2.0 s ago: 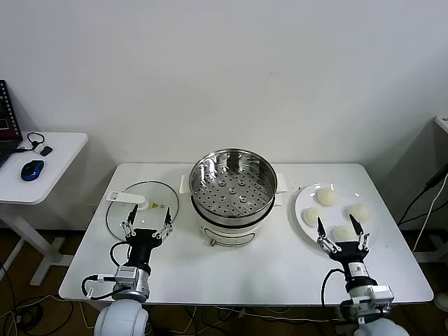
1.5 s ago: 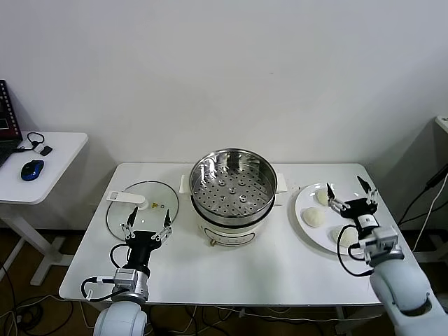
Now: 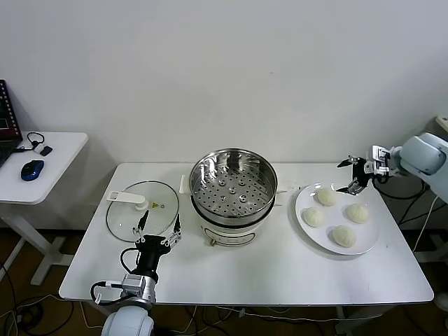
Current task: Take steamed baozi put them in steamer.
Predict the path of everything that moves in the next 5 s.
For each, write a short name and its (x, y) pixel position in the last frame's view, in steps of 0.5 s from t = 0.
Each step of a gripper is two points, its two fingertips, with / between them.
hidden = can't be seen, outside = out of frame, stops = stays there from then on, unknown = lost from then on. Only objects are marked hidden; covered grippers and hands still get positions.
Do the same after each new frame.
white baozi: (326, 197) (326, 197) (326, 197) (326, 197) (326, 197) (326, 197) (326, 195) (326, 186) (326, 178) (312, 158) (285, 145)
robot's left gripper: (149, 208)/(179, 211) (146, 209)/(176, 212) (144, 210)/(174, 212) (143, 212)/(173, 214) (143, 213)/(172, 215) stops
robot's right gripper: (338, 169)/(338, 193) (337, 170)/(344, 193) (333, 173)/(343, 194) (329, 182)/(337, 202) (328, 186)/(336, 206) (327, 187)/(334, 207) (326, 187)/(332, 207) (325, 190)/(330, 206) (326, 178)/(331, 194) (308, 144)/(317, 162) (275, 137)/(294, 153)

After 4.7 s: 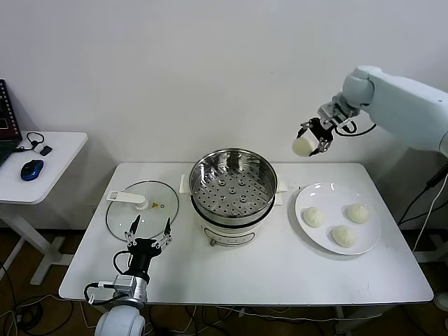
white baozi: (303, 146) (272, 145) (244, 152) (237, 162) (234, 165) stops
robot's right gripper: (295, 138)/(308, 156) (260, 139)/(281, 152) (234, 148)/(256, 156) (226, 160)/(247, 166) (222, 163)/(243, 171) (222, 158)/(245, 167) (230, 147)/(254, 157) (260, 150)/(283, 167) (301, 156)/(313, 179) (314, 176)/(322, 198) (316, 192)/(323, 214)

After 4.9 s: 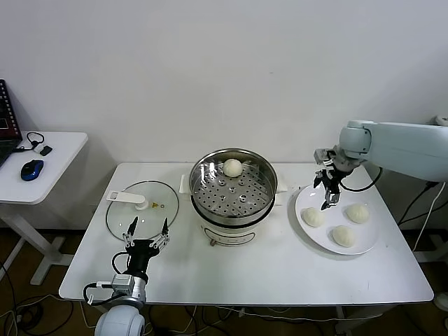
white baozi: (314, 217) (314, 217) (314, 217) (314, 217) (314, 216) (313, 211) (302, 191) (268, 176) (225, 169) (209, 181) (206, 186)
robot's right gripper: (316, 190)/(323, 212) (316, 200)/(322, 222) (312, 205)/(319, 226) (311, 205)/(318, 226) (311, 208)/(317, 226) (314, 209)/(318, 221) (304, 184)/(309, 197) (268, 163)/(273, 177) (224, 164)/(229, 179) (209, 175)/(213, 190) (205, 178)/(209, 195)

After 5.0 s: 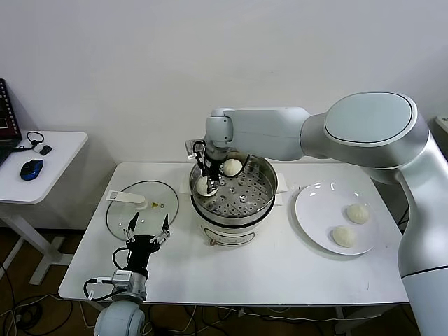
white baozi: (344, 236) (344, 236) (344, 236) (344, 236) (344, 236) (344, 236) (344, 236) (344, 236) (344, 236) (334, 220) (323, 201)
robot's left gripper: (139, 210)/(167, 212) (138, 210)/(167, 212) (138, 211)/(168, 213) (141, 213)/(170, 215) (141, 217)/(170, 219) stops
robot's right gripper: (205, 178)/(209, 195) (208, 171)/(214, 193) (246, 163)/(253, 187) (308, 178)/(317, 202) (337, 199)/(347, 224) (345, 216)/(354, 240) (343, 222)/(351, 246) (340, 224)/(348, 248) (341, 226)/(349, 250) (341, 228)/(348, 247) (326, 202)/(336, 222)

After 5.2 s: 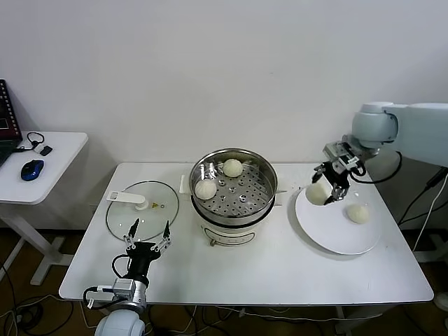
white baozi: (318, 193) (274, 167) (246, 182) (236, 195) (234, 203) stops
robot's left gripper: (140, 216)/(169, 219) (139, 215)/(168, 218) (137, 217)/(167, 219) (136, 218)/(166, 219) (136, 218)/(165, 219) (136, 218)/(165, 219) (135, 216)/(165, 217) (138, 215)/(168, 217) (138, 218)/(168, 220) (136, 223)/(166, 225) (138, 225)/(167, 227)
robot's right gripper: (314, 187)/(326, 207) (269, 160)/(287, 178) (238, 178)/(261, 189) (225, 193)/(247, 201) (223, 202)/(245, 208) (221, 203)/(247, 210) (234, 189)/(261, 197) (272, 170)/(294, 189) (318, 178)/(333, 201) (347, 183)/(360, 205) (361, 195)/(374, 217)

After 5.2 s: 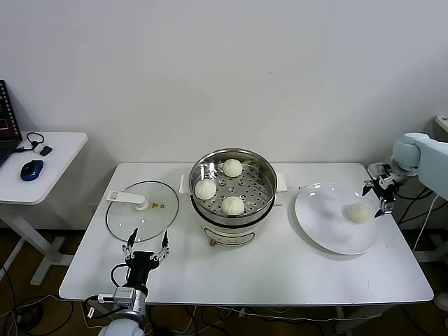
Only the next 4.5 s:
white baozi: (358, 213) (358, 213) (358, 213) (357, 209) (356, 201) (348, 192) (309, 180) (275, 171) (262, 177) (254, 183)
robot's left gripper: (138, 226)/(167, 228) (137, 227)/(166, 229) (137, 226)/(166, 228) (136, 226)/(166, 228) (137, 226)/(166, 228) (136, 222)/(165, 224) (138, 218)/(167, 220) (134, 217)/(164, 219) stops
robot's right gripper: (364, 196)/(376, 218) (363, 198)/(373, 220) (359, 202)/(368, 224) (356, 203)/(365, 225) (357, 206)/(364, 222) (352, 183)/(359, 200) (314, 156)/(321, 175) (276, 162)/(281, 182) (260, 168)/(264, 186) (254, 175)/(257, 193)

